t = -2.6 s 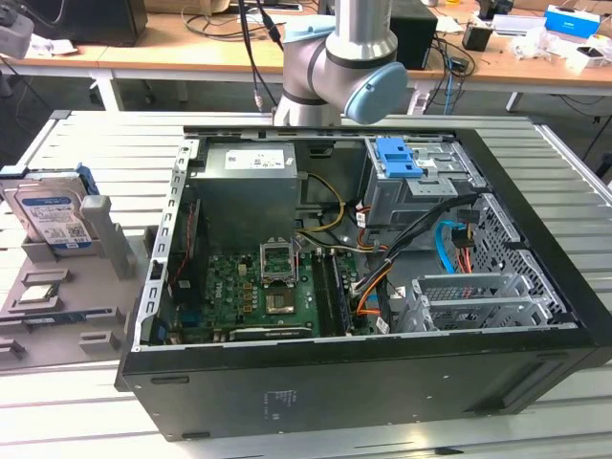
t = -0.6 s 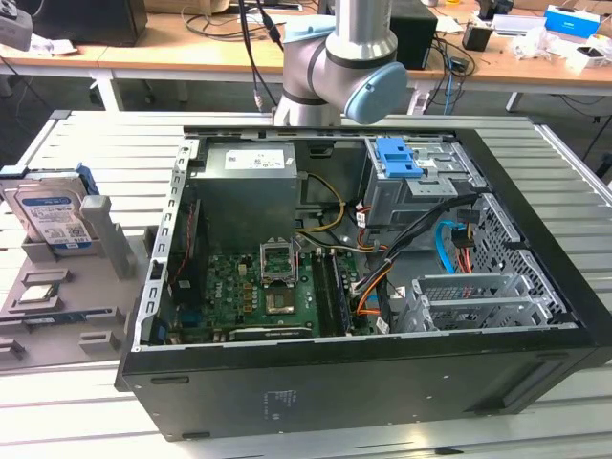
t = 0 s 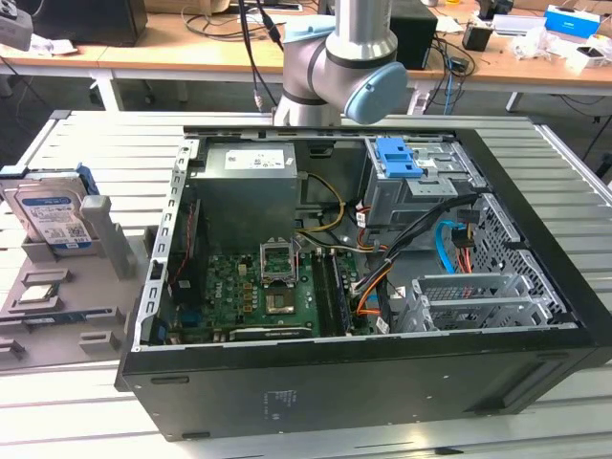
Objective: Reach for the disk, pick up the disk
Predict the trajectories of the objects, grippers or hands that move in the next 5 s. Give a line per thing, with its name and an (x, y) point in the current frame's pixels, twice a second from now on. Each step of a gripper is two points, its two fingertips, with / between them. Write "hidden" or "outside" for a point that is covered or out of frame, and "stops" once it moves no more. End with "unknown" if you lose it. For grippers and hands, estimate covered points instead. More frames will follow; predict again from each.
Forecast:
gripper: outside outside outside (2, 150)/outside (8, 142)/outside (10, 141)/outside (11, 142)/outside (12, 143)/outside (13, 146)/outside (16, 150)/outside (19, 155)/outside

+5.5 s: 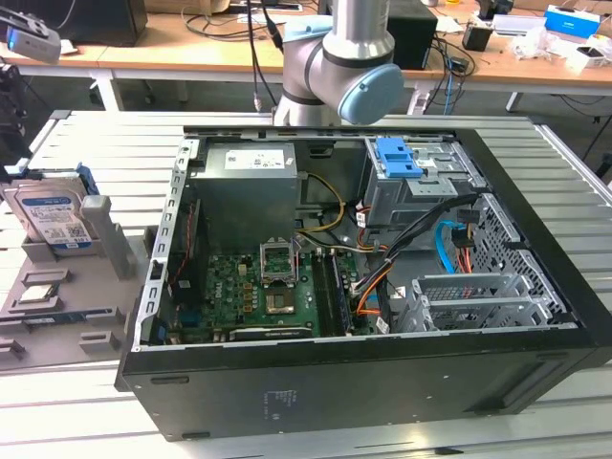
gripper: (22, 161)/(2, 184) (26, 166)/(7, 189) (29, 169)/(11, 192) (34, 173)/(17, 196) (36, 179)/(21, 201) (36, 182)/(23, 204) (37, 185)/(25, 208) (38, 188)/(26, 211) (39, 190)/(26, 212) (39, 190)/(26, 212) (37, 195)/(29, 209)

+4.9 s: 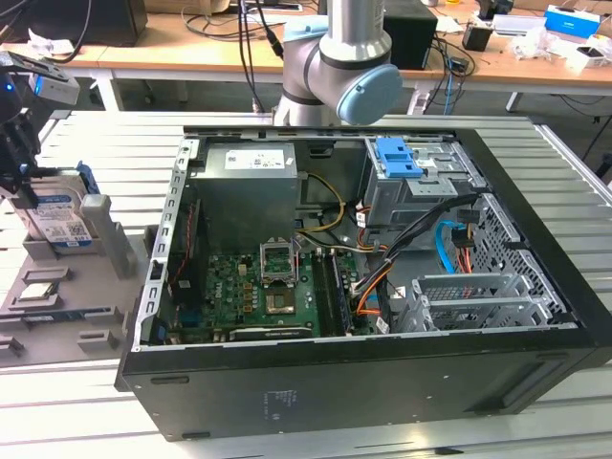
hard disk in blue caddy: (56, 210) (56, 210) (56, 210) (56, 210) (56, 210) (55, 208) (55, 207) (53, 203) (51, 199) (49, 194) (46, 189)
gripper: (37, 194)/(29, 209) (37, 195)/(29, 209) (37, 195)/(29, 209) (37, 195)/(29, 209) (37, 194)/(29, 208) (36, 193)/(28, 207) (34, 190)/(26, 204) (32, 187)/(24, 201) (29, 182)/(20, 195) (25, 175)/(16, 189) (22, 170)/(13, 184)

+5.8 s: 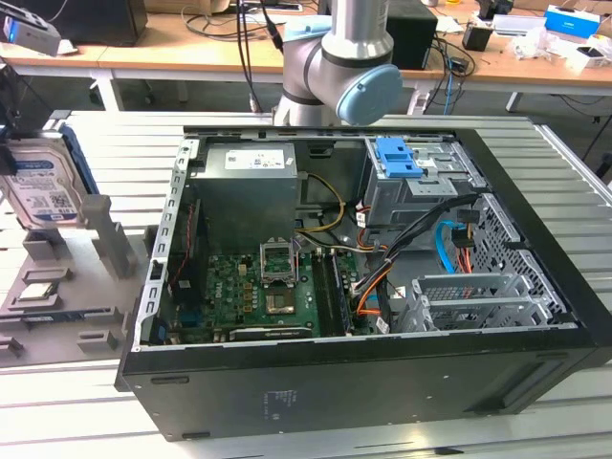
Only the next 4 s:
hard disk in blue caddy: (43, 181) (40, 173) (38, 167) (36, 162) (31, 153) (29, 146) (26, 139) (24, 134) (22, 130)
gripper: (17, 161)/(7, 175) (13, 155)/(3, 168) (8, 148)/outside (5, 142)/outside (0, 134)/outside outside outside outside outside

